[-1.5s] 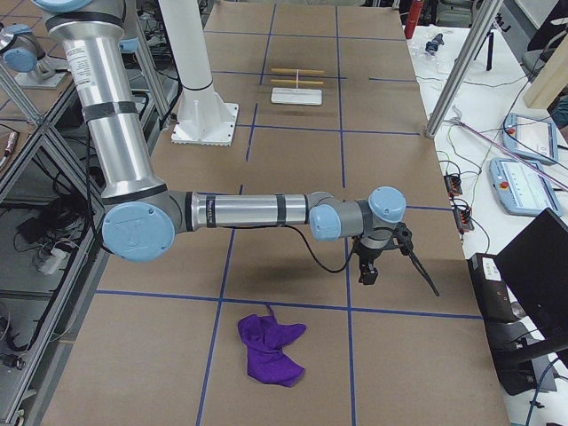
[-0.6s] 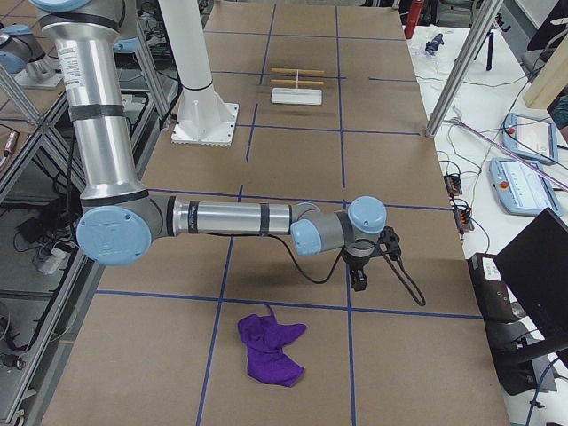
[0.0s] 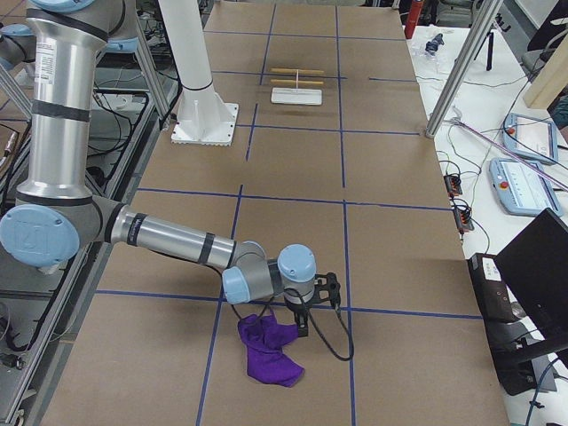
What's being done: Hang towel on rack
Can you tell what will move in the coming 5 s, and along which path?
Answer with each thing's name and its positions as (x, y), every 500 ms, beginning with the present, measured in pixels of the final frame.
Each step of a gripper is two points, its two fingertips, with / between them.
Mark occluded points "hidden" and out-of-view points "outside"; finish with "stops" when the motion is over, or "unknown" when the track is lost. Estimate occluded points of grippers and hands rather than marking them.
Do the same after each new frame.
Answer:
purple towel: (270, 348) (272, 347) (274, 346) (283, 318) (297, 244) (302, 178) (307, 112) (310, 79) (312, 75) (314, 70) (314, 69)
robot's left gripper: outside outside outside outside outside (345, 5)/(346, 8) (334, 34)/(341, 34) (320, 49)/(331, 48) (313, 50)/(326, 48) stops
robot's right gripper: (296, 304)/(299, 332) (262, 327)/(261, 355) (255, 339)/(253, 352) (276, 298)/(276, 299) (316, 197)/(315, 198) (319, 106)/(319, 107) (310, 61)/(310, 62) (311, 49)/(310, 50) (314, 44)/(314, 45) (316, 41)/(316, 41) (319, 39)/(319, 40)

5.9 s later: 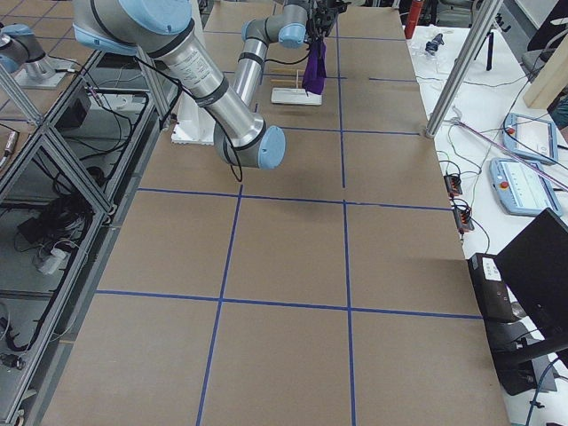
purple towel: (315, 69) (311, 82) (306, 84) stops
robot's left gripper: (316, 48)/(316, 48) (314, 47)/(314, 47) (308, 44)/(308, 44) (300, 37)/(300, 37) (301, 40)/(301, 39) (306, 37)/(312, 33) (322, 29)/(327, 25) (338, 5)/(337, 10) outside/(331, 0) outside outside
robot's right gripper: (318, 39)/(317, 40) (317, 39)/(310, 54) (313, 57)/(304, 79) (318, 71)/(311, 93) (324, 77)/(317, 98) (331, 91)/(324, 112) (334, 125)/(330, 145) (346, 172)/(346, 195) (350, 218)/(357, 244) (339, 248)/(345, 277) (334, 253)/(340, 283)

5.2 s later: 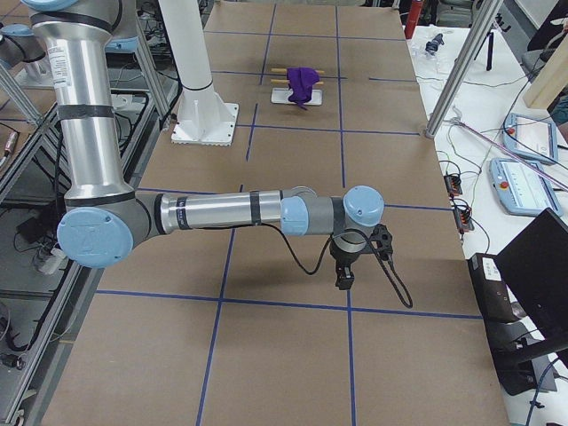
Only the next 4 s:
robot's right gripper: (334, 254)/(340, 283) (334, 250)/(340, 279) (335, 246)/(342, 274) (334, 247)/(340, 274) (341, 237)/(347, 263) (342, 236)/(348, 262) (344, 237)/(350, 263) (344, 236)/(351, 262) (346, 233)/(352, 258)

